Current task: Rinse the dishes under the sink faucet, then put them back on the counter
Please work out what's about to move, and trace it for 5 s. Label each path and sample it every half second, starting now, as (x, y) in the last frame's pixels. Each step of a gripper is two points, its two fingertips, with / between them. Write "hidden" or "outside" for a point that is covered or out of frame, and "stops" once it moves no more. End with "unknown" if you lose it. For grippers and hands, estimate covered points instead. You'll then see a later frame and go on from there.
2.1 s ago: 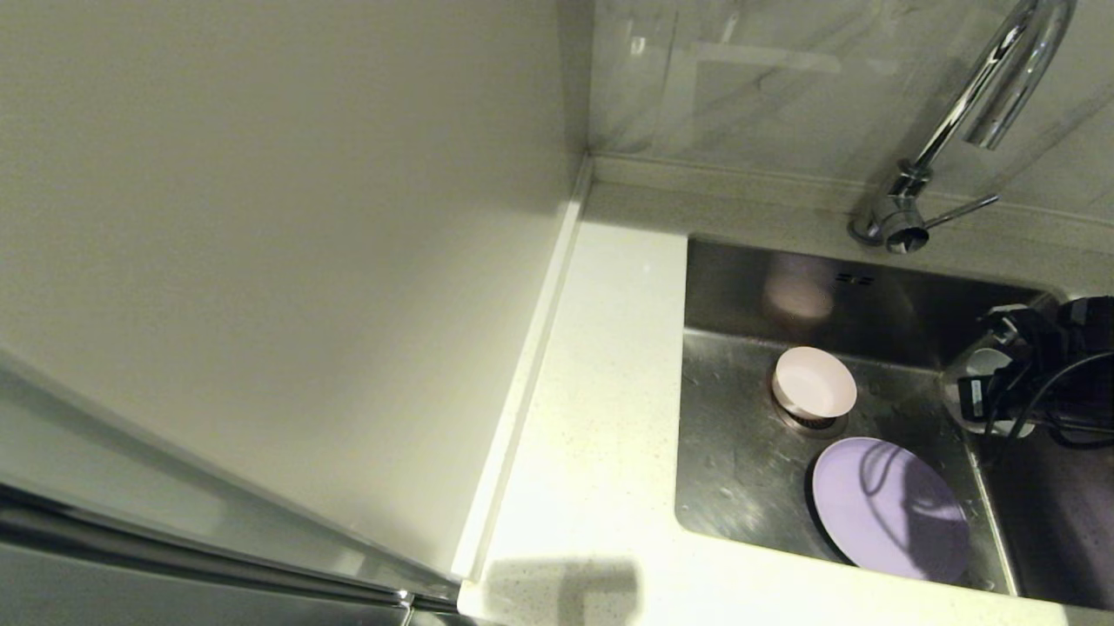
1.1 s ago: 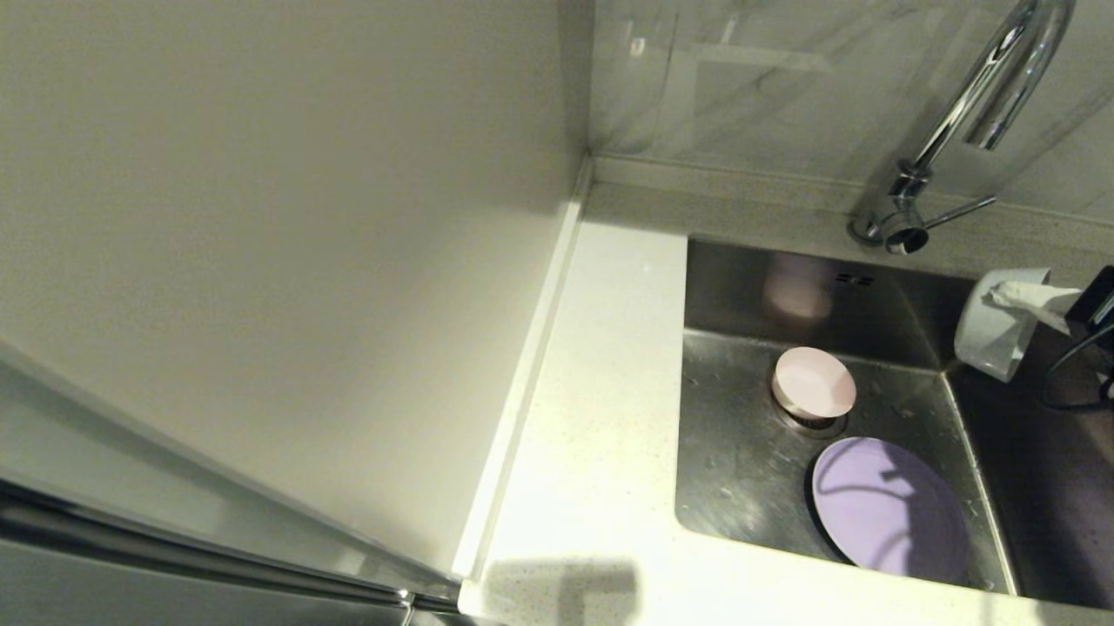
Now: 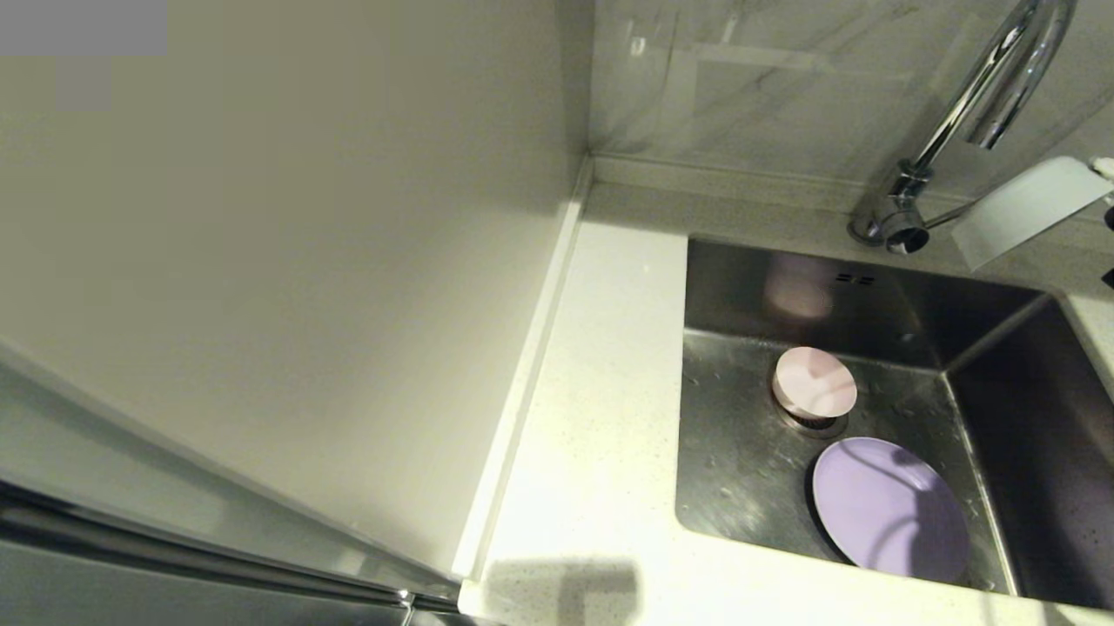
pale blue bowl: (1032, 210) (1070, 183) (1094, 258) hidden hidden hidden hidden hidden hidden hidden hidden
robot's right gripper: (1090, 168)/(1088, 170) outside outside outside outside outside outside outside (978, 370)/(1046, 360) (905, 402)/(961, 395) (860, 410)/(915, 399)

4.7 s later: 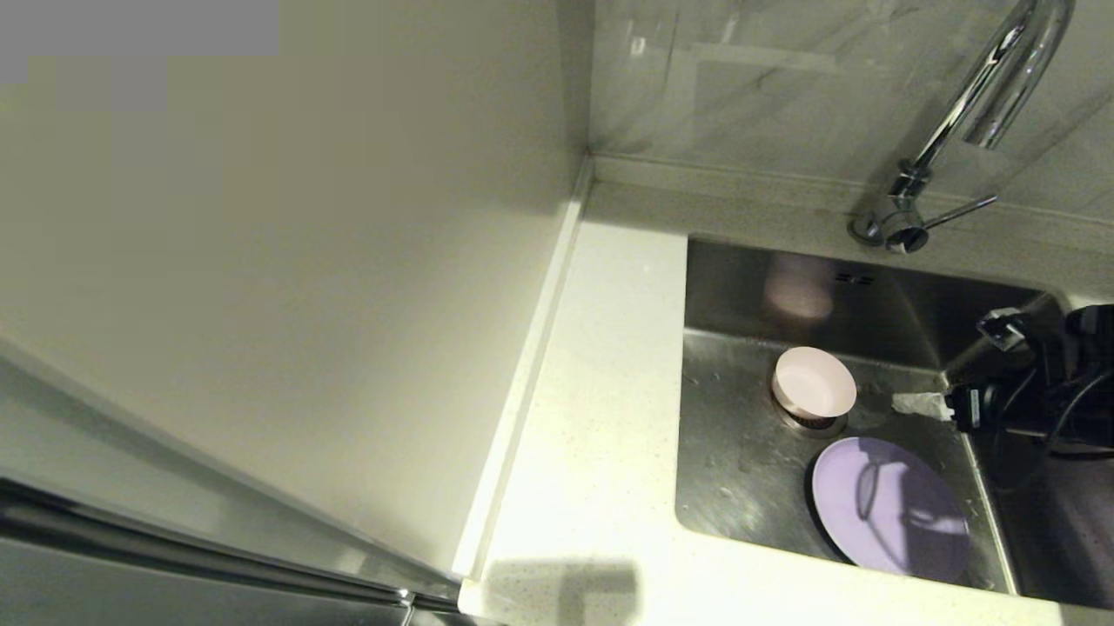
small pink bowl: (813, 383) (813, 383) (813, 383) (813, 383) (818, 386) (838, 378) (878, 357) (941, 346) (1034, 308) (1083, 216) hidden
robot's right gripper: (894, 407)/(949, 399) (846, 407)/(901, 396) (830, 387)/(886, 383) (826, 393)/(881, 390) (836, 399)/(867, 398) (872, 386)/(874, 386) (916, 357)/(918, 358) (987, 350)/(990, 350) (1102, 305)/(1105, 305) outside outside

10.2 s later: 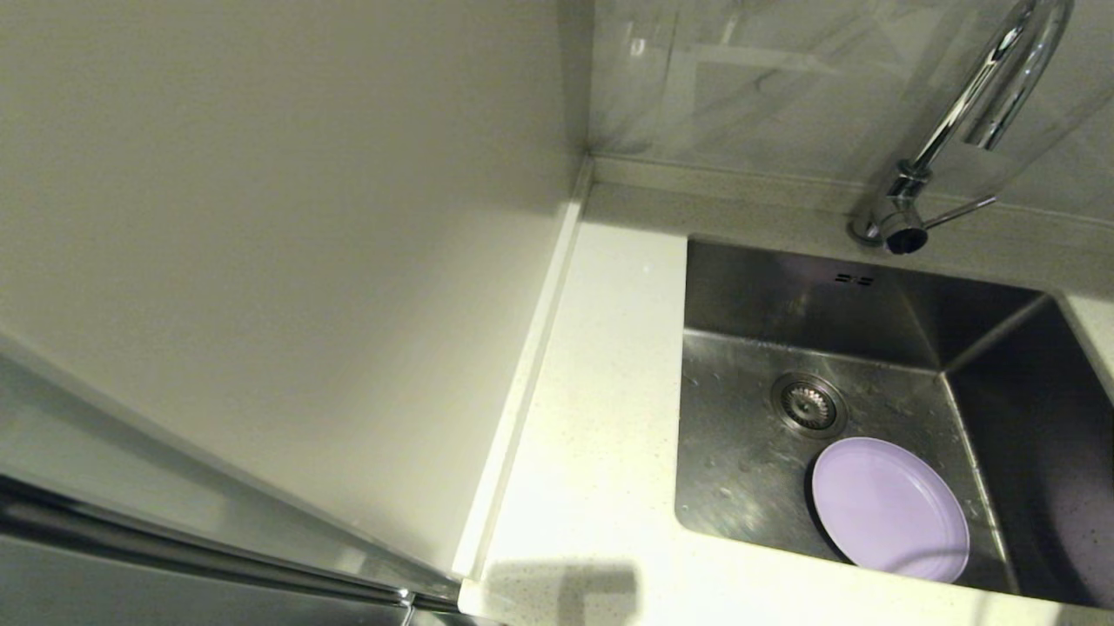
purple plate: (891, 513) (891, 513) (891, 513) (891, 513) (891, 513) (891, 513) (891, 513) (890, 509) (885, 497) (881, 485) (890, 467)
robot's right gripper: outside outside outside outside (970, 447)/(1064, 455) (944, 481)/(1015, 482) (937, 493)/(993, 490) (918, 488)/(974, 479) (903, 491)/(958, 480) (919, 494)/(945, 489) (944, 473)/(948, 472)

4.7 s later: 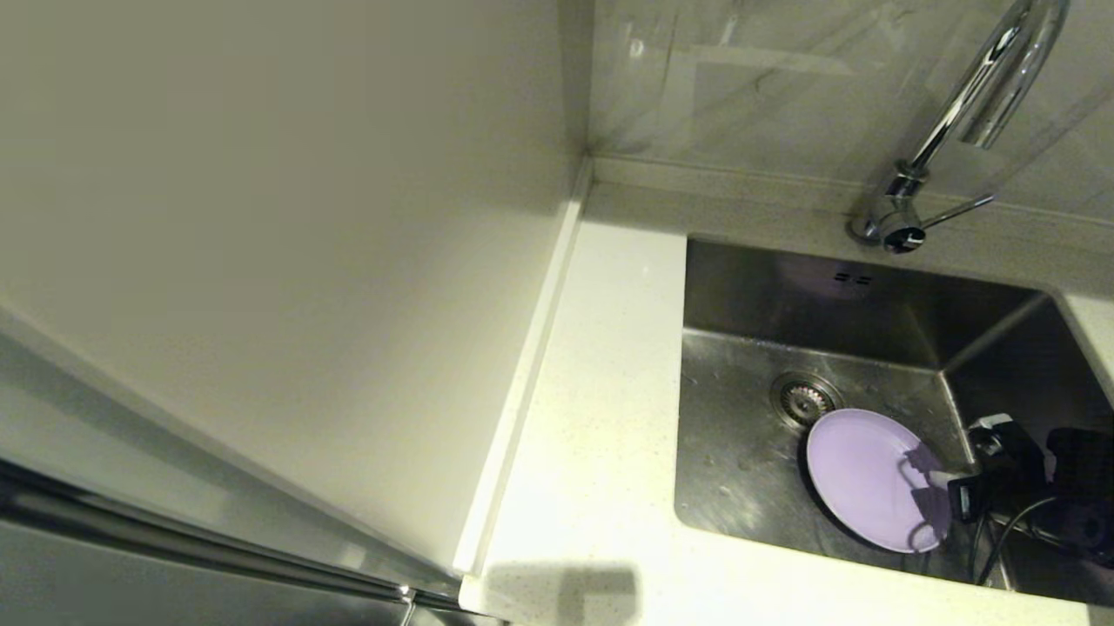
purple plate: (879, 480) (899, 455) (926, 424) (976, 371) (1041, 288) (1093, 221) hidden hidden hidden hidden hidden
robot's right gripper: (935, 486)/(939, 486) (955, 461)/(959, 460) (1001, 414)/(1003, 414) (1056, 360)/(1059, 360) outside outside outside outside stops

